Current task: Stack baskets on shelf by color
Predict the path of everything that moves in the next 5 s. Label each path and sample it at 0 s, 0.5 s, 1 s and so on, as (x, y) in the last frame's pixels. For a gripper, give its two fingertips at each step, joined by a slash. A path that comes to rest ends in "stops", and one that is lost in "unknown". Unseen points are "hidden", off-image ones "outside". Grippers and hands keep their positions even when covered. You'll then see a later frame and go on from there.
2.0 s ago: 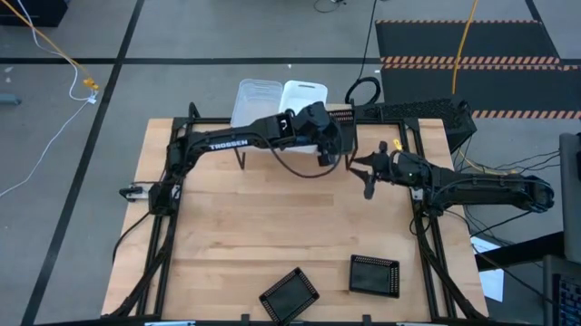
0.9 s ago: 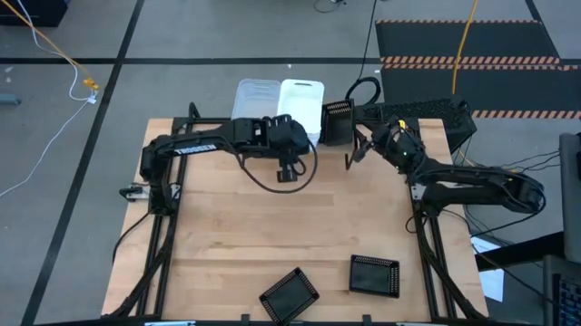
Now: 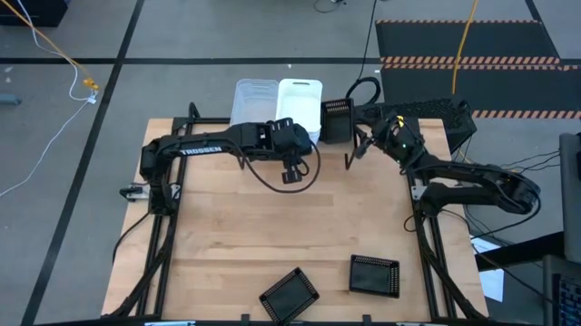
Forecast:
robot's left gripper: (301, 149)/(302, 154) (301, 146)/(302, 151) (292, 145)/(293, 149) (287, 189)/(288, 194) (291, 282)/(289, 288) (286, 276)/(286, 281) (285, 257)/(286, 262) (282, 234)/(284, 239) (282, 234)/(284, 239) (280, 299)/(278, 305) (272, 314)/(270, 319)
robot's right gripper: (351, 123)/(356, 117) (349, 118)/(354, 113) (359, 124)/(364, 118) (343, 173)/(343, 165) (350, 195)/(349, 187) (354, 213)/(351, 205) (337, 253)/(332, 246) (314, 273)/(309, 272) (307, 268)/(303, 269) (331, 243)/(326, 239) (348, 234)/(345, 226)

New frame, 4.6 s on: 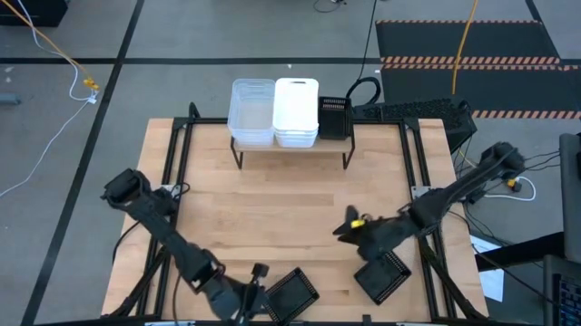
black mesh basket: (290, 296) (290, 296) (290, 296) (286, 290) (293, 240) (337, 176) (355, 123) (341, 107) (338, 108) (337, 114) (335, 119)
robot's left gripper: (277, 307)/(274, 313) (272, 314)/(270, 319) (271, 306)/(268, 318) (271, 302)/(269, 311) (292, 262)/(292, 263) (335, 192)/(335, 193) (352, 141)/(353, 141) (341, 125)/(341, 126) (336, 125)/(336, 125) (334, 126)/(333, 130) (333, 120)/(333, 128)
robot's right gripper: (336, 239)/(332, 234) (348, 234)/(345, 226) (346, 236)/(343, 228) (346, 235)/(343, 228) (343, 215)/(343, 206) (368, 193)/(368, 191) (376, 186)/(376, 186) (379, 178)/(379, 178) (379, 170)/(379, 170) stops

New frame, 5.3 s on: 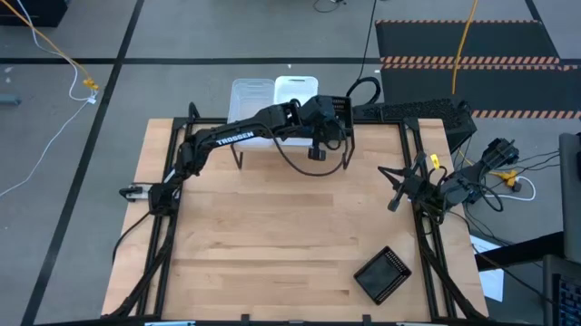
robot's left gripper: (336, 129)/(335, 130) (333, 135)/(333, 138) (339, 122)/(339, 127) (335, 125)/(335, 129) (336, 130)/(336, 135) (334, 136)/(334, 141) (337, 206)/(337, 211) (319, 232)/(321, 237) (316, 236)/(318, 241) (316, 231)/(318, 236) (313, 214)/(314, 218)
robot's right gripper: (379, 169)/(379, 169) (378, 169)/(378, 169) (378, 169)/(378, 169) (378, 169)/(378, 169) (376, 173)/(376, 173) (364, 218)/(363, 211) (378, 253)/(374, 246) (410, 255)/(402, 251) (403, 255)/(396, 255) (391, 265)/(386, 264) (377, 257)/(375, 253)

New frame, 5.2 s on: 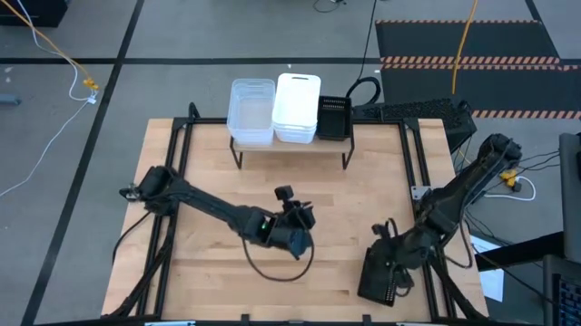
black mesh basket: (379, 277) (379, 277) (379, 272) (373, 245) (364, 203) (354, 159) (345, 114) (343, 104) (337, 120) (335, 127) (334, 125)
robot's left gripper: (311, 202)/(313, 207) (318, 180)/(319, 184) (318, 174)/(320, 178) (299, 180)/(301, 183) (281, 169)/(284, 173) (268, 175)/(271, 179) (261, 172)/(264, 175) stops
robot's right gripper: (374, 270)/(372, 266) (372, 301)/(371, 293) (377, 310)/(376, 301) (385, 281)/(385, 281) (363, 179)/(363, 179) (337, 124)/(337, 124) (339, 128)/(339, 128) (340, 126)/(340, 126) (335, 139)/(335, 138) (336, 144)/(336, 142) (335, 145)/(336, 137)

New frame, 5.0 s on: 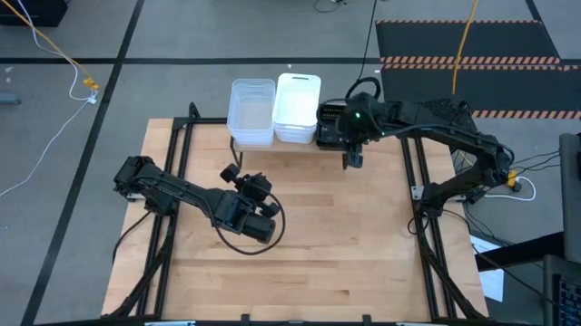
robot's left gripper: (261, 172)/(265, 175) (262, 173)/(265, 176) (263, 172)/(266, 175) (297, 191)/(298, 193) (252, 168)/(252, 168) (229, 170)/(229, 171) (227, 175)/(227, 175) (229, 195)/(229, 195) stops
robot's right gripper: (335, 145)/(336, 137) (333, 147)/(333, 144) (343, 156)/(344, 152) (349, 202)/(348, 199) (371, 192)/(370, 189) (374, 195)/(373, 192) (371, 198)/(370, 195) (369, 205)/(368, 202) stops

